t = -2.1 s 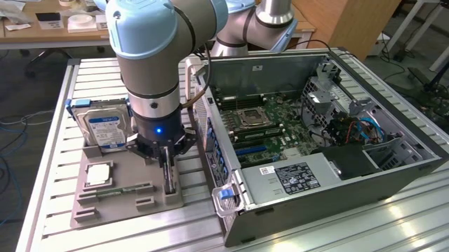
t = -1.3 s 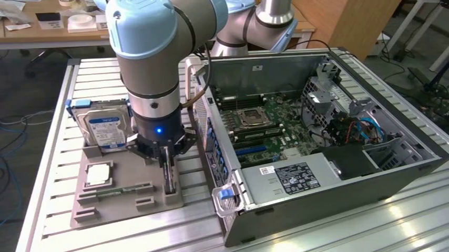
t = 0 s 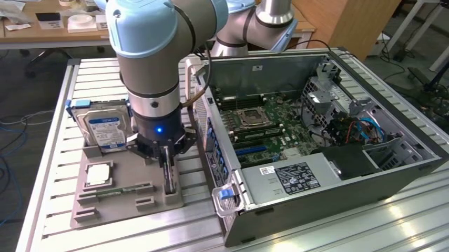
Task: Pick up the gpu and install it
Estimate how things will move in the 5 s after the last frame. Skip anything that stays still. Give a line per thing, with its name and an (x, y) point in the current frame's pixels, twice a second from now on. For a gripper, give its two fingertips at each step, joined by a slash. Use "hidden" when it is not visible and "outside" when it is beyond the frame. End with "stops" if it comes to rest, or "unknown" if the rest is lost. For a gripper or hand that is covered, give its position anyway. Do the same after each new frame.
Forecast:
black graphics card: (167, 168) (167, 166) (167, 163) (166, 159) (165, 154) (164, 149) (164, 145) (163, 140) (162, 136) (162, 131) (161, 127)
gripper: (171, 163)/(163, 164) (171, 160)/(163, 162) (171, 157)/(162, 158) (170, 154)/(162, 155) (170, 150)/(161, 151) (169, 145)/(160, 146) (169, 141)/(160, 142) (168, 137)/(159, 138) (168, 133)/(159, 134) (167, 129)/(158, 130) (167, 126)/(157, 127)

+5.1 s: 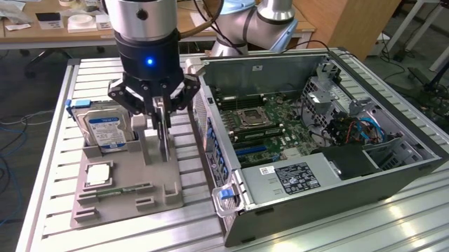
black graphics card: (161, 127) (161, 123) (161, 119) (160, 115) (160, 112) (159, 108) (159, 104) (159, 102) (159, 100) (158, 97) (157, 94)
gripper: (167, 125)/(157, 126) (167, 121)/(157, 122) (166, 118)/(156, 119) (166, 116)/(156, 117) (166, 113)/(155, 114) (165, 108)/(155, 109) (165, 103)/(154, 104) (165, 102)/(154, 103) (164, 101)/(154, 102) (164, 95)/(153, 96) (164, 93)/(152, 93)

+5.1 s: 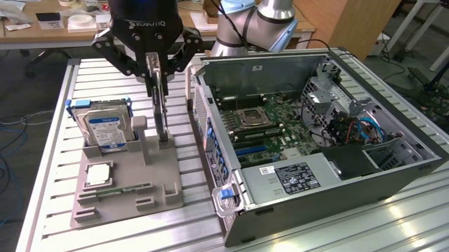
black graphics card: (157, 93) (157, 93) (157, 92) (157, 90) (157, 88) (159, 87) (166, 86) (174, 85) (181, 85) (187, 84) (196, 84)
gripper: (164, 93)/(152, 93) (163, 92)/(152, 93) (164, 92)/(152, 93) (163, 92)/(152, 93) (163, 89)/(152, 90) (165, 87)/(153, 88) (171, 87)/(160, 87) (179, 86)/(168, 87) (185, 85)/(174, 86) (192, 85)/(181, 85) (198, 84)/(188, 85)

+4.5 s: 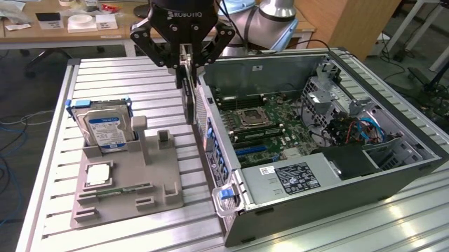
black graphics card: (187, 84) (196, 84) (206, 83) (217, 83) (226, 82) (236, 81) (245, 81) (252, 80) (259, 80) (266, 80) (272, 79)
gripper: (192, 85)/(181, 85) (198, 84)/(188, 85) (207, 83)/(197, 84) (218, 82)/(208, 83) (228, 81)/(218, 82) (237, 80)/(227, 81) (245, 79)/(235, 80) (253, 78)/(244, 79) (260, 78)/(251, 78) (266, 77)/(257, 78) (272, 77)/(263, 77)

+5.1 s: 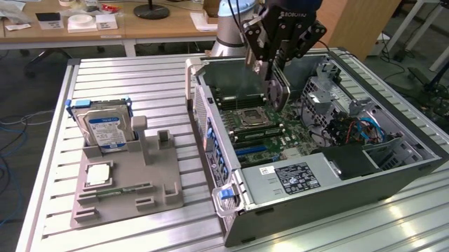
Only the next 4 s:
black graphics card: (274, 79) (278, 79) (283, 78) (291, 78) (299, 77) (305, 77) (313, 76) (321, 75) (330, 74)
gripper: (273, 76)/(264, 77) (278, 76)/(269, 77) (283, 76)/(274, 76) (291, 75)/(283, 75) (300, 74)/(292, 75) (308, 73)/(300, 74) (316, 72)/(308, 73) (324, 72)/(316, 72) (332, 71)/(325, 71)

